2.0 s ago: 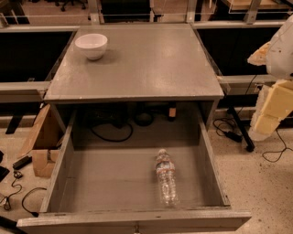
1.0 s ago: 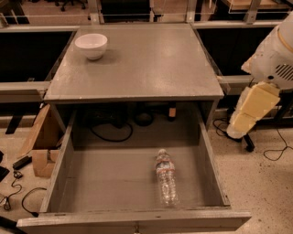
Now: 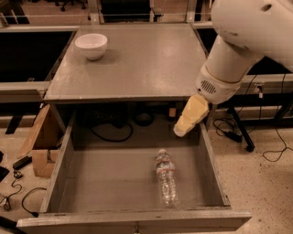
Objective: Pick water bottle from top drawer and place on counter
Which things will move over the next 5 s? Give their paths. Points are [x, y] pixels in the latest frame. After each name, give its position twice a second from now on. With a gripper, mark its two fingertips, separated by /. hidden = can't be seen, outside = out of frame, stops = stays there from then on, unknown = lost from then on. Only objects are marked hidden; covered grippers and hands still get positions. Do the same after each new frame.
robot gripper with yellow fingers: [178, 133]/[206, 94] [168, 138]/[207, 107] [157, 143]/[208, 120] [149, 150]/[206, 133] [146, 160]/[202, 143] [145, 168]/[199, 151] [145, 172]/[197, 157] [143, 170]/[194, 159] [146, 171]/[192, 162] [152, 172]/[188, 166] [158, 172]/[181, 168]

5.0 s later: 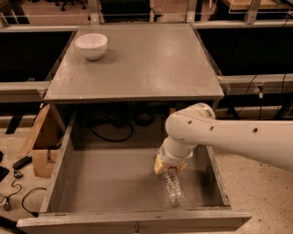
clear plastic water bottle: [170, 177] [172, 176] [177, 171] [201, 152] [223, 125] [237, 96] [245, 74] [244, 71] [237, 69] [215, 53] [194, 43]
robot gripper with yellow fingers: [158, 172]/[181, 168] [160, 171]/[181, 167] [164, 169]/[186, 164] [186, 147]/[206, 141] [206, 118]/[224, 112] [221, 89]/[236, 82] [230, 67]/[245, 61] [228, 64]/[243, 58] [222, 61]/[237, 55] [201, 47]/[218, 42] [182, 39]/[201, 35]

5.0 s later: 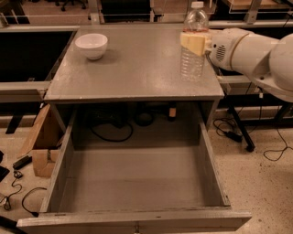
clear plastic water bottle: [194, 43] [184, 37] [176, 35] [170, 40] [167, 43] [165, 47] stops
robot gripper with yellow fingers: [182, 39]/[201, 35] [173, 33]/[192, 29] [166, 31]/[185, 28] [161, 35]/[181, 32] [157, 39]/[178, 36] [156, 43]/[177, 39] [154, 45]/[176, 41] [154, 45]/[175, 41] [154, 45]/[176, 41] [149, 48]/[182, 40] [144, 51]/[189, 38]

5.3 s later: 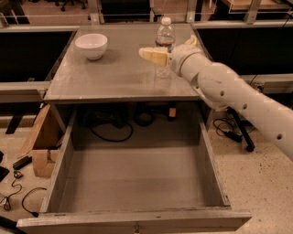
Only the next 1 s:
robot gripper with yellow fingers: [141, 53]/[193, 37] [152, 34]/[207, 19] outside

